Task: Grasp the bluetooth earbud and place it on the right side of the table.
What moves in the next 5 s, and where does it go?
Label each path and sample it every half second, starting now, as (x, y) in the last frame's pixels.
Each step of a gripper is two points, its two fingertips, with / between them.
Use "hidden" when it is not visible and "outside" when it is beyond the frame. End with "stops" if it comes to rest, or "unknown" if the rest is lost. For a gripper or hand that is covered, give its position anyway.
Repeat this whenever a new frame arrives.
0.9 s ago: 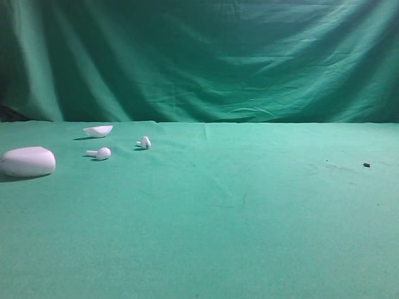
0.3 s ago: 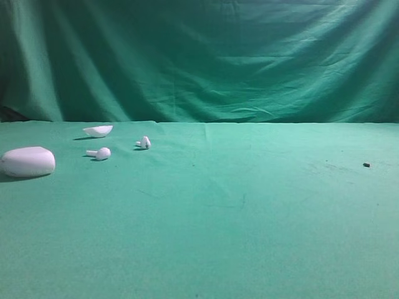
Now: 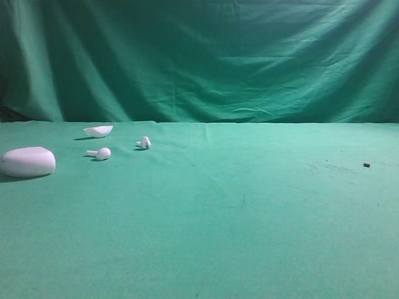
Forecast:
white bluetooth earbud: (144, 143) (144, 143) (144, 143) (144, 143) (144, 143) (144, 143) (143, 143) (142, 143) (164, 88) (192, 21) hidden
black robot gripper: outside outside outside outside outside (193, 75)/(203, 77) (165, 107)/(179, 107) (137, 139)/(155, 138) (155, 92)/(170, 90) (186, 22)/(197, 22) outside

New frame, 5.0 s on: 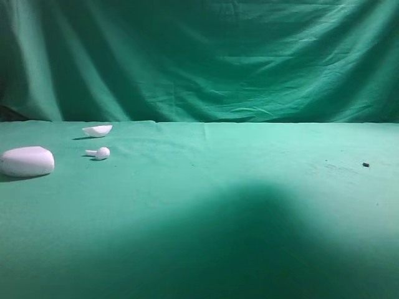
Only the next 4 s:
white bluetooth earbud: hidden (395, 116) hidden hidden (393, 159) stops
black robot gripper: outside (395, 120)/(398, 120) (394, 150)/(398, 150) (392, 148)/(398, 147) outside outside outside outside outside

